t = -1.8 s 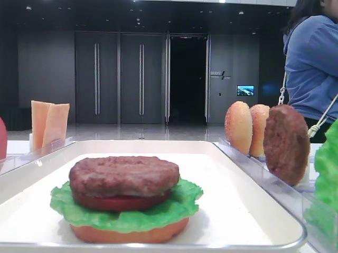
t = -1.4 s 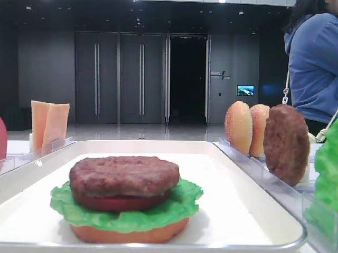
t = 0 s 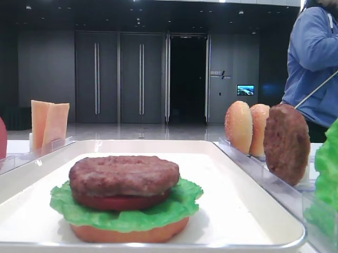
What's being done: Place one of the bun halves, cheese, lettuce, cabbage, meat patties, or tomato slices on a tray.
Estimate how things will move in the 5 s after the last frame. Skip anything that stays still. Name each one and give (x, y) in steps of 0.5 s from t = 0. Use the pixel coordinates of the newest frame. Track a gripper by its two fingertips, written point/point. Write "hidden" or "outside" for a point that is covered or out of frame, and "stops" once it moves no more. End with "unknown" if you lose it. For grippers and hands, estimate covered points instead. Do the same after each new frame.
orange cheese slice: (55, 128) (55, 128) (55, 128) (55, 128) (55, 128) (55, 128) (54, 128) (53, 124) (67, 108) (81, 95) (93, 98)
black robot gripper: outside outside (0, 75)/(17, 75) (21, 84)/(44, 83) (45, 91)/(71, 89) (51, 111)/(75, 110) (54, 114)/(64, 117) (53, 109)/(57, 112) (63, 89)/(70, 93) (73, 73)/(83, 76) (81, 69)/(94, 71)

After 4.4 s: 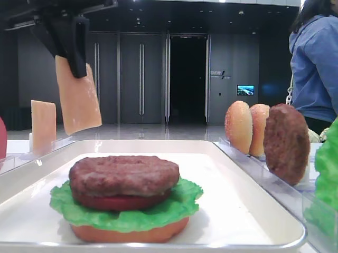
orange cheese slice: (78, 95) (91, 98) (104, 101) (115, 107) (126, 120) (129, 130) (120, 134) (109, 152) (105, 164) stops
black robot gripper: (72, 73)/(80, 77) (80, 70)/(91, 72) (88, 66)/(103, 67) (97, 72)/(113, 72) (107, 87)/(122, 86) (106, 98)/(124, 98) (87, 115)/(121, 100) (52, 130)/(94, 108) (42, 100)/(77, 86) (51, 64)/(82, 53) outside

